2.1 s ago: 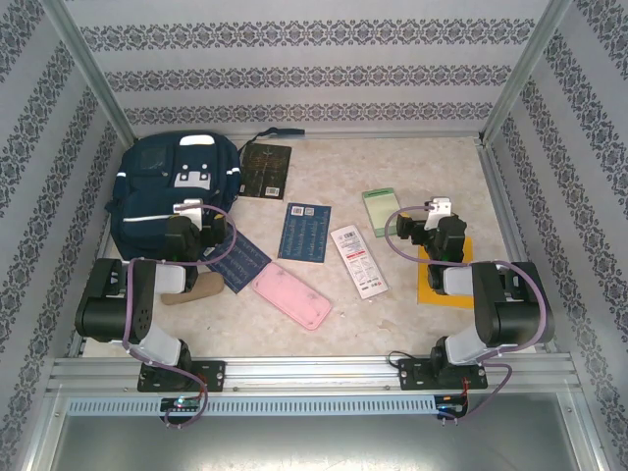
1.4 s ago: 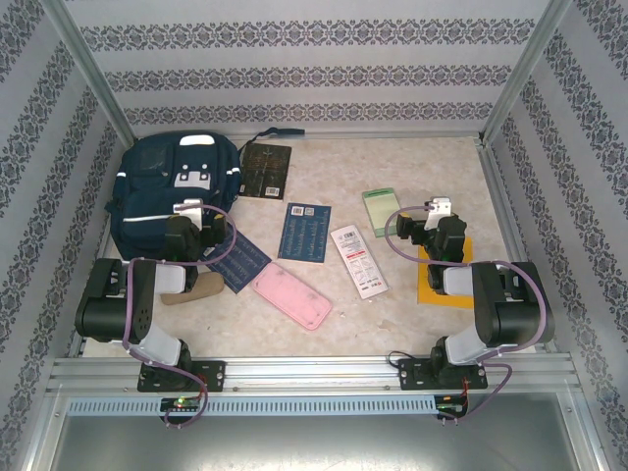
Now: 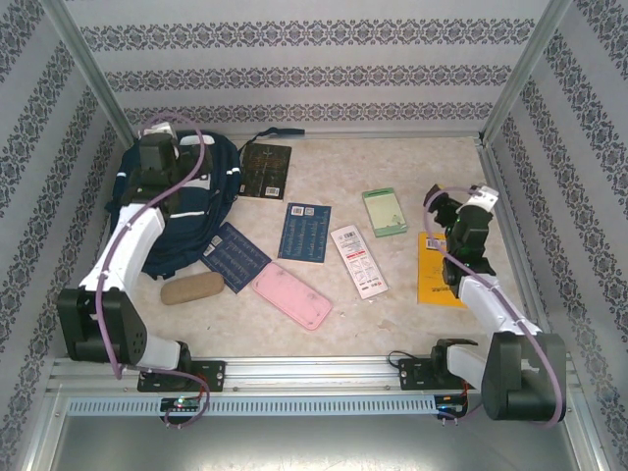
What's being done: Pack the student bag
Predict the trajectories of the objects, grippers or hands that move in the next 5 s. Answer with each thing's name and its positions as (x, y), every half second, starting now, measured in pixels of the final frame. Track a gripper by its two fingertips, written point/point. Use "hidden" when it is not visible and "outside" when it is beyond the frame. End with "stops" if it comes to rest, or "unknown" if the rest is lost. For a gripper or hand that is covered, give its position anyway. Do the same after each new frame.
navy backpack: (176, 200) (179, 199) (181, 199) (194, 198) (245, 196) (276, 194) stops
black book: (264, 171) (266, 171) (268, 171) (281, 172) (335, 180) (367, 184) stops
teal-blue book: (304, 233) (304, 233) (304, 233) (307, 235) (320, 246) (328, 253) stops
navy book: (234, 257) (236, 257) (237, 258) (241, 260) (256, 270) (265, 277) stops
pink pencil case: (291, 295) (292, 296) (292, 296) (295, 300) (310, 321) (319, 334) (319, 334) (320, 325) (323, 309) stops
white stationery packet: (359, 262) (359, 262) (359, 262) (362, 265) (377, 278) (386, 287) stops
small green notebook: (385, 212) (385, 212) (385, 212) (388, 212) (403, 215) (412, 216) stops
robot's left gripper: (164, 163)/(199, 153) (218, 169)/(239, 164) (231, 168)/(243, 165) (271, 178)/(271, 178) (333, 204)/(340, 207) (298, 206)/(311, 210) (250, 229)/(269, 230) (232, 225)/(252, 222) (234, 228)/(254, 226) (265, 244)/(281, 243) (271, 252)/(281, 252)
robot's right gripper: (441, 188)/(472, 204) (416, 175)/(442, 192) (390, 187)/(421, 199) (389, 189)/(420, 200) (391, 190)/(422, 201) (355, 211)/(385, 218) (319, 297)/(347, 284) (315, 316)/(343, 299) (326, 283)/(357, 267) (326, 224)/(345, 228) (323, 215)/(331, 220)

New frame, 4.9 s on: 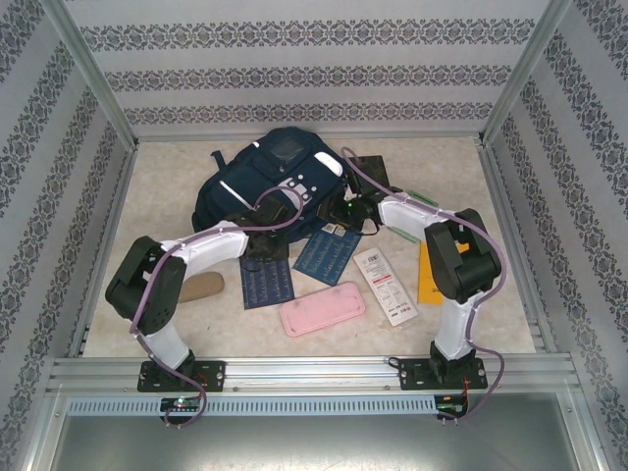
navy backpack: (274, 192) (269, 182) (269, 176) (268, 174) (267, 174) (266, 174) (265, 174) (265, 175) (265, 175) (265, 175) (273, 174)
robot's left gripper: (272, 253)/(283, 253) (258, 235)/(268, 234) (253, 220)/(263, 220) (255, 222)/(266, 222) (282, 221)/(291, 223) (282, 221)/(293, 224) (280, 220)/(290, 223) (280, 227)/(290, 230) (281, 227)/(291, 230) (287, 227)/(287, 228) (236, 223)/(236, 223)
robot's right gripper: (322, 215)/(335, 222) (322, 213)/(322, 213) (312, 196)/(313, 197) (311, 199)/(311, 200) (310, 200)/(311, 201) (311, 201)/(311, 201) (309, 199)/(310, 200) (309, 199)/(309, 200) (309, 199)/(309, 200) (309, 199)/(309, 199) (319, 191)/(319, 191)

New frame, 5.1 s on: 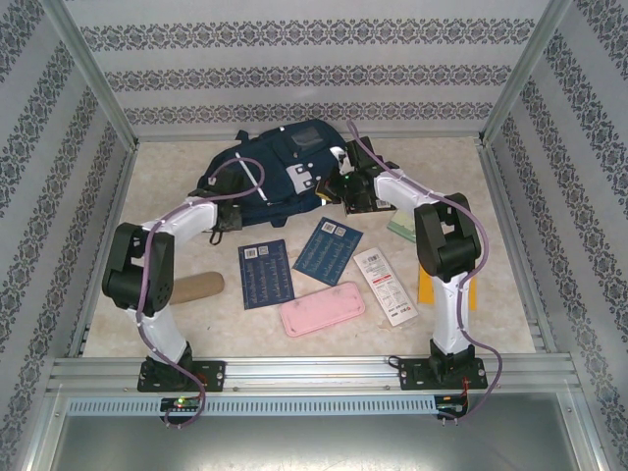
navy backpack: (275, 174) (284, 175) (303, 183) (306, 183) (306, 183) (309, 181) (313, 180) (313, 181) (313, 183) (313, 183) (316, 178)
black book: (367, 184) (370, 183) (382, 179) (382, 179) (382, 179) (382, 179) (382, 179) (387, 175) (392, 172) stops
teal-blue book: (328, 253) (328, 253) (329, 252) (329, 252) (329, 252) (329, 252) (329, 252) (338, 253) (346, 253) stops
white stationery packet: (386, 287) (386, 287) (386, 287) (386, 287) (386, 287) (386, 287) (386, 287) (392, 292) (397, 297) stops
robot's left gripper: (222, 223)/(222, 223) (249, 222)/(250, 222) (285, 240)/(286, 240) (286, 239)/(287, 239) (286, 239)/(287, 239) (278, 234)/(278, 235) (249, 217)/(249, 217) (299, 229)/(299, 229) (311, 238)/(311, 238) (310, 241)/(311, 241) (281, 224)/(281, 224)
robot's right gripper: (320, 192)/(320, 192) (329, 171)/(335, 176) (337, 185)/(352, 194) (314, 215)/(329, 224) (317, 220)/(331, 230) (326, 214)/(327, 214) (335, 198)/(335, 199) (356, 162)/(368, 173) (341, 202)/(356, 213) (329, 226)/(333, 229) (348, 216)/(349, 217)

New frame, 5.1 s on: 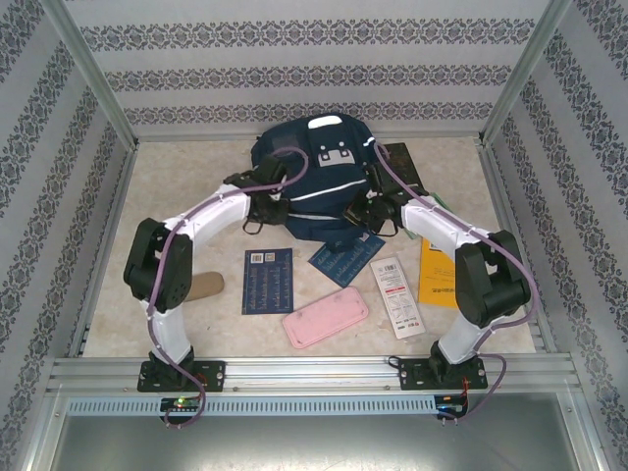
navy backpack: (317, 178) (317, 179) (287, 180) (264, 183) stops
teal-blue book: (346, 253) (346, 253) (346, 253) (346, 253) (346, 253) (346, 253) (346, 253) (346, 252) (347, 249) (347, 239) (350, 221)
white stationery packet: (397, 297) (397, 297) (397, 297) (397, 297) (397, 297) (397, 297) (397, 297) (396, 295) (395, 293) (392, 288) (391, 286)
robot's left gripper: (276, 218)/(276, 218) (255, 199)/(255, 199) (230, 211)/(230, 211) (242, 230)/(252, 228) (258, 213)/(279, 211) (301, 230)/(318, 229) (309, 244)/(325, 245) (313, 247)/(328, 247) (322, 249)/(334, 246) (343, 239)/(346, 237) (343, 218)/(345, 216)
robot's right gripper: (349, 215)/(349, 216) (353, 209)/(354, 209) (338, 177)/(339, 178) (326, 159)/(334, 163) (350, 187)/(366, 195) (355, 255)/(370, 264) (354, 263)/(368, 270) (355, 262)/(365, 267) (355, 262)/(365, 267) (352, 252)/(362, 257) (368, 211)/(387, 227)

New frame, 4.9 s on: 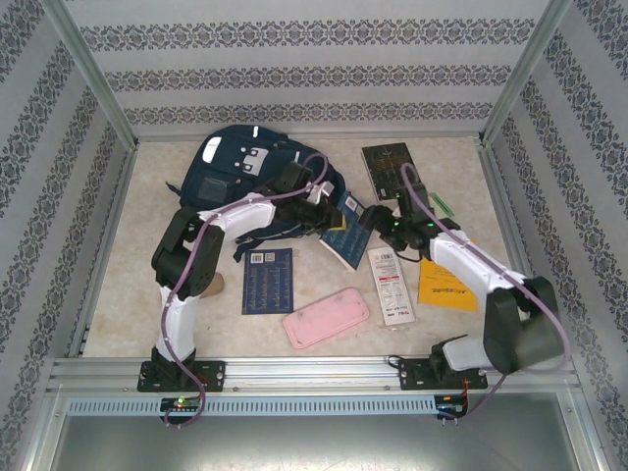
navy backpack: (262, 184) (262, 184) (262, 184) (262, 184) (262, 184) (261, 183) (260, 183) (263, 182) (268, 180) (271, 178) (272, 176)
teal-blue book: (347, 231) (359, 184) (363, 181) (367, 186) (368, 191) (366, 193) (363, 194) (335, 192) (300, 183) hidden hidden
robot's left gripper: (342, 228)/(344, 227) (351, 181)/(352, 179) (351, 181)/(352, 179) (335, 183)/(344, 177) (293, 193)/(309, 195) (294, 191)/(312, 197) (303, 196)/(303, 196) (288, 163)/(289, 163) (277, 153)/(277, 153) (280, 144)/(281, 144) (285, 142)/(285, 142)
robot's right gripper: (364, 221)/(381, 234) (368, 190)/(378, 209) (373, 181)/(374, 187) (382, 184)/(382, 186) (383, 190)/(384, 192) (383, 189)/(383, 191) (378, 191)/(378, 193) (351, 188)/(352, 190) (311, 176)/(312, 177) (281, 163)/(282, 164) (260, 166)/(264, 173)

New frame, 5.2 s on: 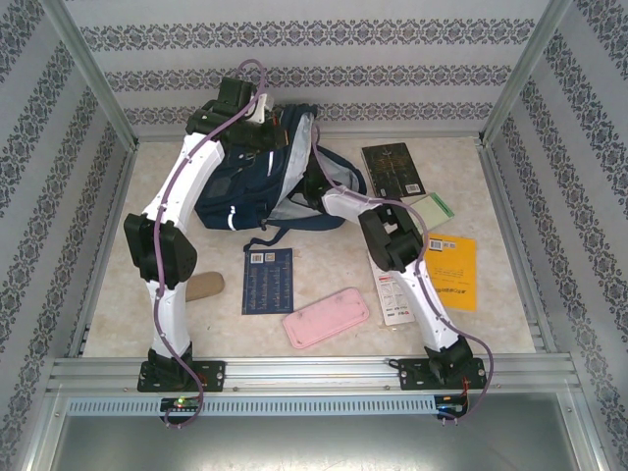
navy backpack: (273, 175) (268, 182) (261, 184) stops
navy book: (268, 282) (268, 282) (268, 282) (268, 282) (268, 282) (268, 282) (268, 282) (271, 279) (274, 271) (281, 248) (298, 204)
robot's left gripper: (284, 142)/(285, 142) (280, 155)/(280, 155) (283, 166)/(288, 165) (261, 193)/(277, 189) (232, 263)/(250, 257) (239, 287)/(255, 281) (242, 293)/(256, 287) (248, 295)/(258, 289) (269, 270)/(275, 264) (268, 263)/(270, 261) (288, 212)/(290, 210)
robot's right gripper: (263, 166)/(271, 178) (301, 159)/(310, 172) (322, 186)/(334, 196) (297, 229)/(310, 233) (283, 261)/(297, 264) (284, 283)/(295, 284) (284, 284)/(294, 285) (288, 284)/(295, 284) (289, 278)/(295, 279) (289, 266)/(302, 269) (320, 211)/(334, 222)

